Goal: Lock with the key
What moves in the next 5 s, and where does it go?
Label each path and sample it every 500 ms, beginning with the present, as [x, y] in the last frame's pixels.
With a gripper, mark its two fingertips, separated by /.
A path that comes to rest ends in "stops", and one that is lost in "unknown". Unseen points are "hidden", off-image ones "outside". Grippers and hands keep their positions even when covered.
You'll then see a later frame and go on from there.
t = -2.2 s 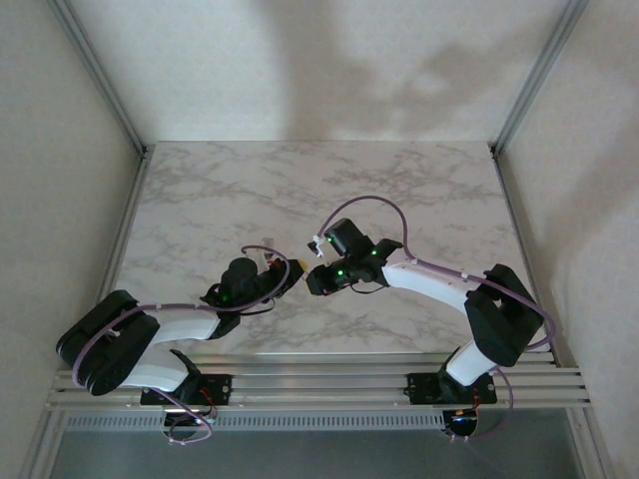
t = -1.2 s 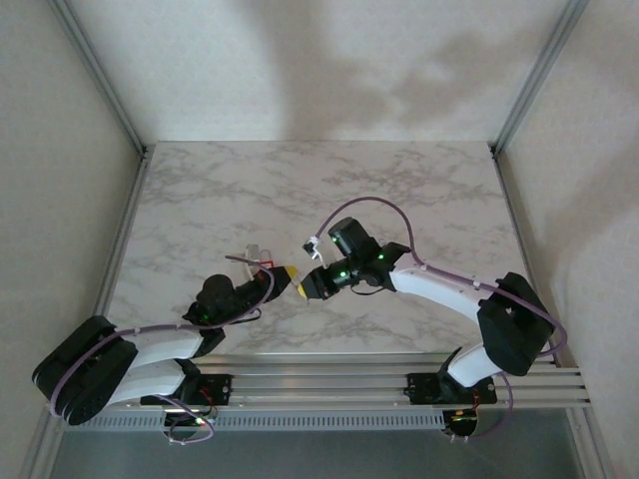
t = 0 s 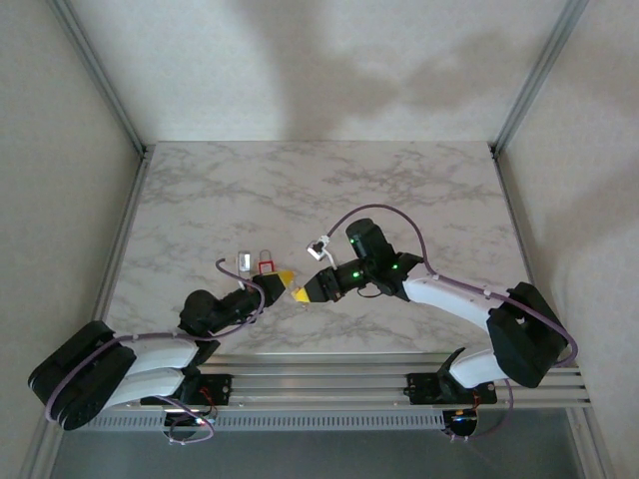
robot's right gripper: [299, 297]/[299, 297] [302, 297]/[302, 297] [304, 295]/[304, 295] [306, 295]/[306, 295] [306, 293]/[307, 293] [308, 292]/[308, 293] [307, 292]/[308, 292] [304, 283]/[306, 283] [300, 287]/[302, 287] stops

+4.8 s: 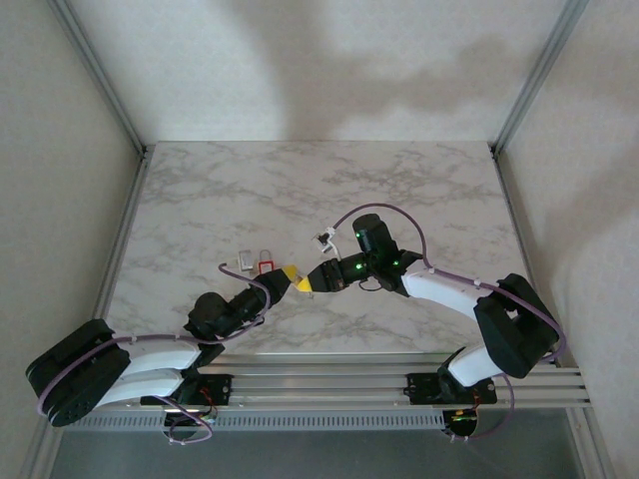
brass padlock: [298, 280] [297, 280] [296, 280] [295, 277] [294, 267] [306, 260] [313, 261] [316, 262] stops
silver keys on ring: [310, 293] [308, 292] [307, 291] [306, 288] [306, 276] [318, 269] [326, 269] stops
robot's left gripper: [293, 268]/[294, 268] [294, 269]/[294, 269] [295, 270]/[295, 270] [287, 264]/[287, 264] [284, 258]/[284, 258] [304, 253]/[304, 252] [312, 255]/[312, 254] [314, 256]/[314, 255] stops
robot's right gripper: [301, 288]/[301, 288] [300, 288]/[300, 288] [300, 288]/[300, 288] [305, 280]/[310, 278] [332, 259]/[345, 261] [327, 261]/[335, 268] [329, 258]/[332, 261] [332, 263]/[335, 266] stops

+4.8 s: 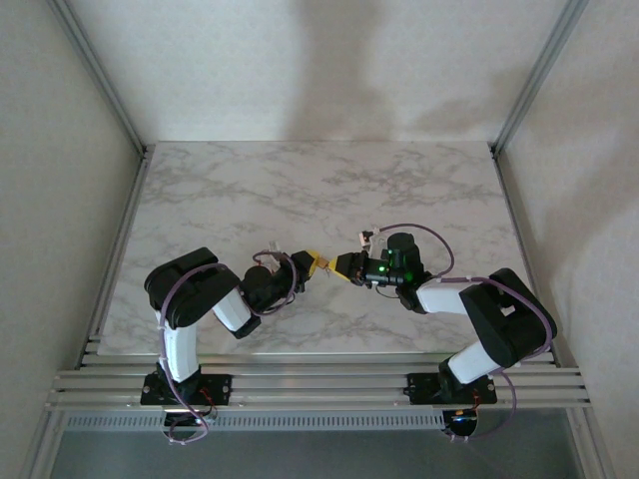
silver keys on ring: [329, 269] [329, 269] [329, 270] [330, 270] [330, 270] [330, 269] [328, 269] [330, 267] [337, 266] [342, 266] [348, 267]
robot's right gripper: [329, 265]/[331, 267] [329, 266]/[331, 267] [329, 265]/[331, 266] [330, 262]/[331, 263] [330, 262]/[331, 262] [330, 261]/[330, 262] [329, 261]/[329, 261] [329, 261]/[329, 262] [339, 256]/[339, 256] [349, 256]/[349, 256] [352, 255]/[352, 255]

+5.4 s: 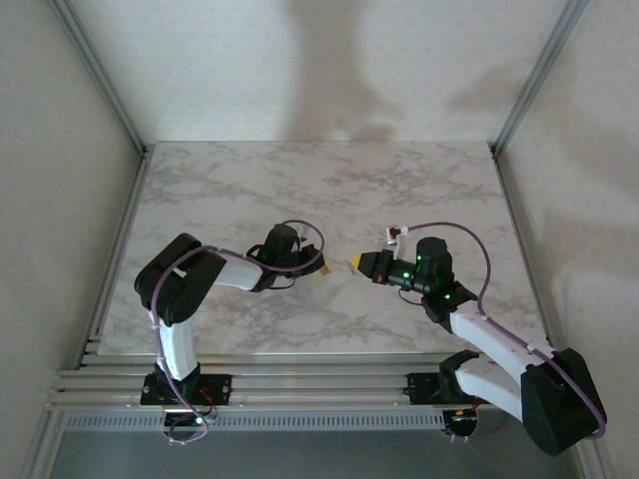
silver keys on ring: [352, 267] [351, 269] [349, 269] [347, 269] [342, 271] [337, 273] [336, 275] stops
robot's left gripper: [323, 260]/[323, 260] [320, 260]/[323, 259] [317, 259]/[323, 258] [299, 248]/[315, 245] [266, 237]/[294, 236] [243, 234]/[270, 228] [237, 236]/[264, 229] stops
robot's right gripper: [353, 260]/[353, 260] [352, 262]/[352, 262] [351, 263]/[351, 264] [350, 264]/[350, 264] [342, 268]/[342, 268] [335, 266]/[336, 266] [336, 266]/[336, 266] [332, 266]/[332, 266] [331, 266]/[333, 266] [327, 256]/[349, 256] [358, 250]/[394, 252]

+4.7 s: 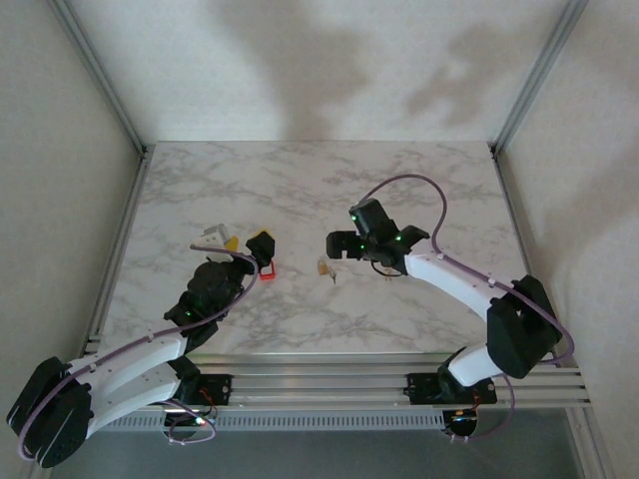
small long-shackle padlock: hidden [385, 259] [385, 259] [385, 259] [385, 259] [385, 259] [385, 259] [384, 259] [373, 260] [352, 253] [339, 250]
small brass keys: [387, 273] [387, 273] [387, 273] [387, 273] [387, 273] [387, 273] [387, 273] [387, 273] [383, 274] [361, 270] [347, 270]
robot's left gripper: [237, 237]/[264, 229] [237, 237]/[264, 229] [237, 237]/[264, 229] [237, 237]/[265, 230] [237, 237]/[265, 230] [237, 237]/[265, 230] [237, 237]/[265, 230] [237, 238]/[265, 230] [238, 239]/[266, 231] [250, 243]/[278, 236] [280, 240]/[305, 231]
robot's right gripper: [334, 245]/[368, 245] [369, 254]/[404, 258] [373, 257]/[404, 261] [377, 256]/[398, 259] [378, 257]/[396, 259] [379, 256]/[393, 258] [380, 256]/[391, 258] [380, 256]/[390, 258] [369, 260]/[379, 262] [351, 259]/[361, 259] [341, 258]/[350, 257]

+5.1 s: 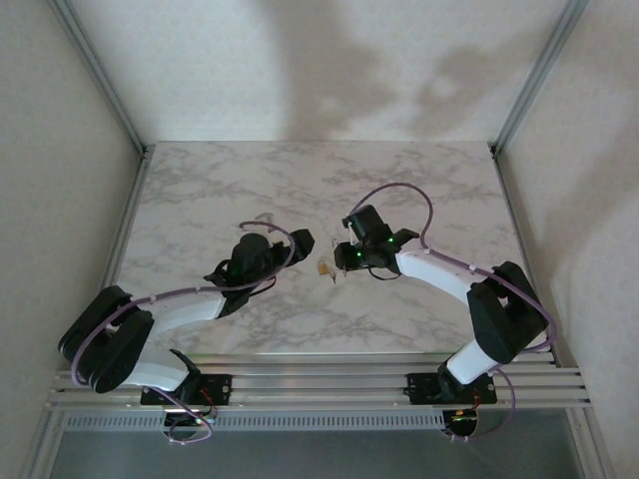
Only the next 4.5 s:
small long-shackle padlock: [336, 249] [332, 253] [329, 255] [327, 256] [326, 257] [323, 258] [321, 259] stops
small brass keys: [344, 270] [340, 274] [337, 275] [336, 275] [336, 276] [335, 277] stops
robot's left gripper: [284, 243]/[309, 234] [304, 250]/[325, 240] [314, 248]/[329, 240] [319, 245]/[328, 240] stops
robot's right gripper: [339, 259]/[348, 258] [334, 261]/[343, 259] [332, 262]/[340, 260] [331, 263]/[339, 261] [331, 263]/[339, 261] [327, 267]/[334, 265] stops

